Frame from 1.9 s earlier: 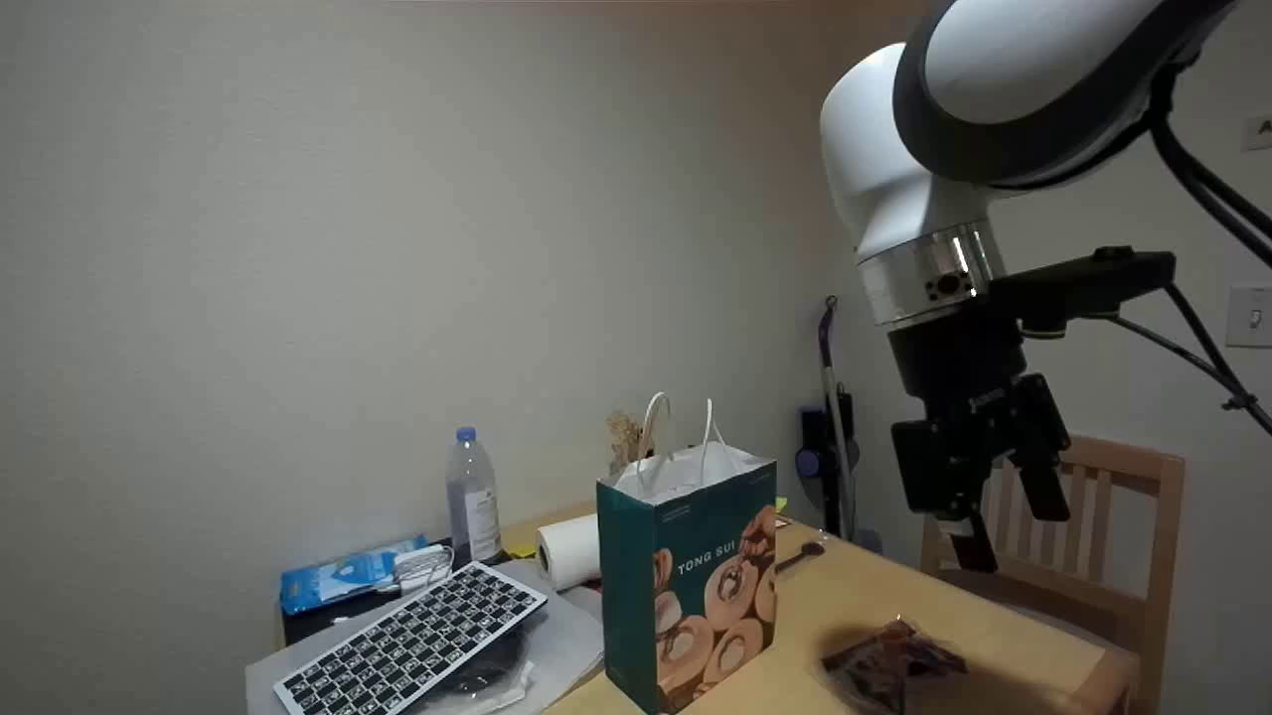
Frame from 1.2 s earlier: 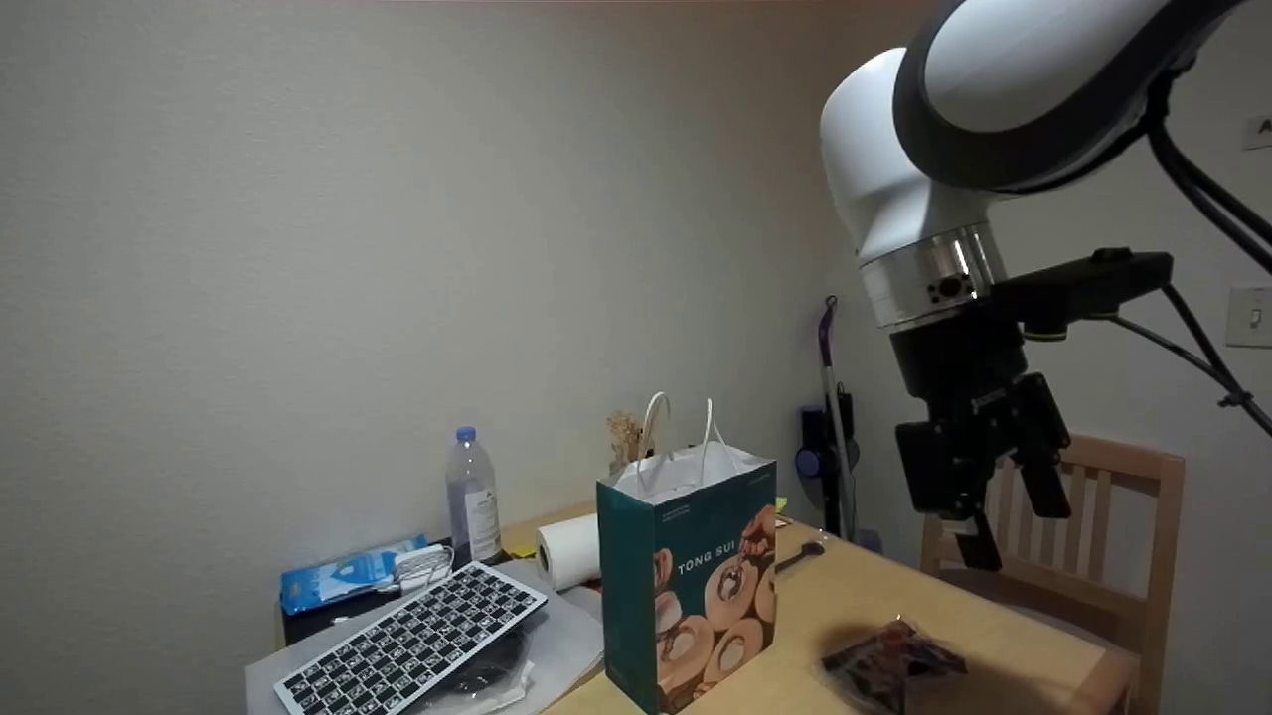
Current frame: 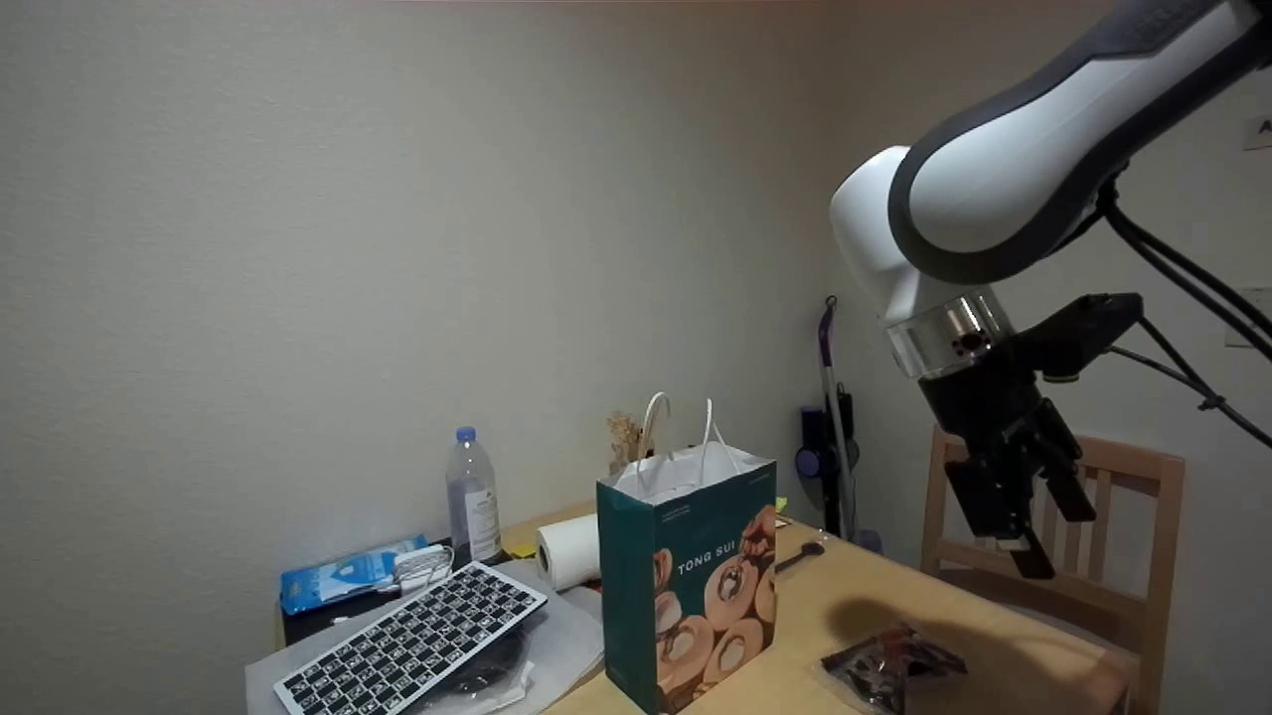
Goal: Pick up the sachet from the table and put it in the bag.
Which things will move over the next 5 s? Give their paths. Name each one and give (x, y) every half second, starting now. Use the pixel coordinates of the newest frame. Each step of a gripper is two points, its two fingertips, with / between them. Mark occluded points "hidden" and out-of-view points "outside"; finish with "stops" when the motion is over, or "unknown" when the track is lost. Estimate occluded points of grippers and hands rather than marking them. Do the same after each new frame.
gripper: (1082, 520)/(1041, 573) (1061, 537)/(1021, 587) (1009, 536)/(960, 578) (957, 523)/(895, 549) (974, 544)/(900, 568) (997, 559)/(924, 595) (997, 582)/(909, 599) (997, 582)/(908, 599) (976, 594)/(894, 613) (976, 599)/(895, 619) (982, 666)/(899, 683)

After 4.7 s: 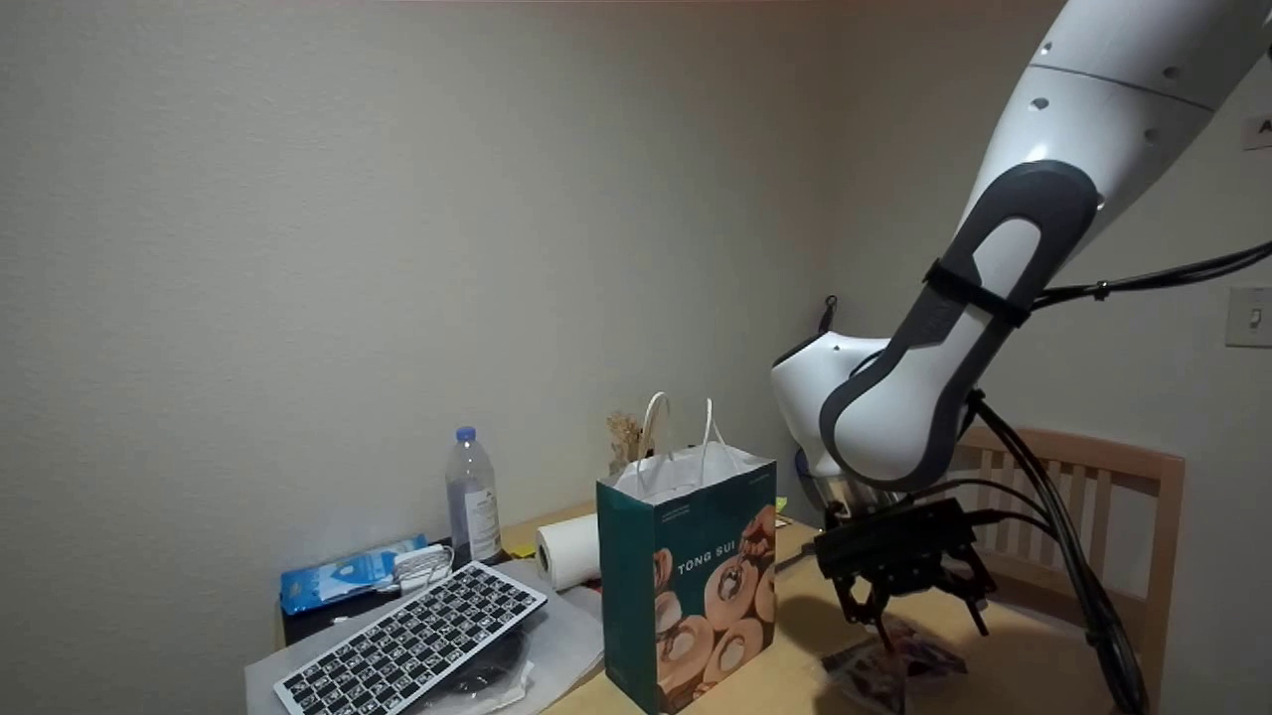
shiny snack sachet: (894, 663) (894, 663) (894, 663) (894, 663) (894, 663) (896, 665) (899, 668) (898, 664) (886, 634) (867, 586) (842, 527)
gripper: (979, 627)/(895, 644) (980, 672)/(898, 688) (942, 650)/(864, 642) (947, 654)/(870, 647) (926, 656)/(878, 652) (940, 666)/(882, 663) (925, 673)/(900, 672) (907, 668)/(906, 668) (877, 610)/(876, 610) (861, 533)/(860, 532) (843, 512)/(842, 512)

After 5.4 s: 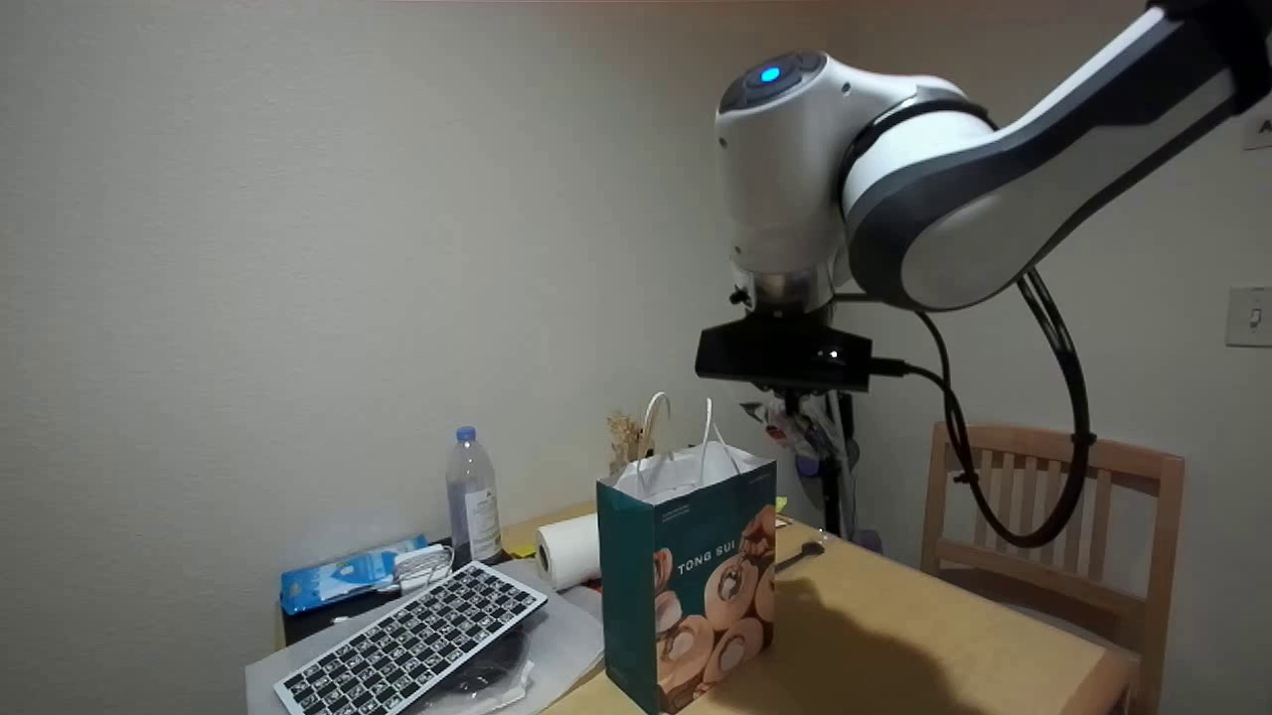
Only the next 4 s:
shiny snack sachet: (789, 427) (774, 375) (753, 375) (738, 387) (722, 399) (706, 433) (696, 479) hidden hidden
gripper: (796, 413)/(795, 413) (781, 355)/(780, 355) (758, 353)/(757, 353) (729, 348)/(729, 348) (718, 364)/(717, 364) (716, 388)/(715, 388) (730, 385)/(702, 386) (730, 343)/(667, 344) (722, 282)/(648, 274)

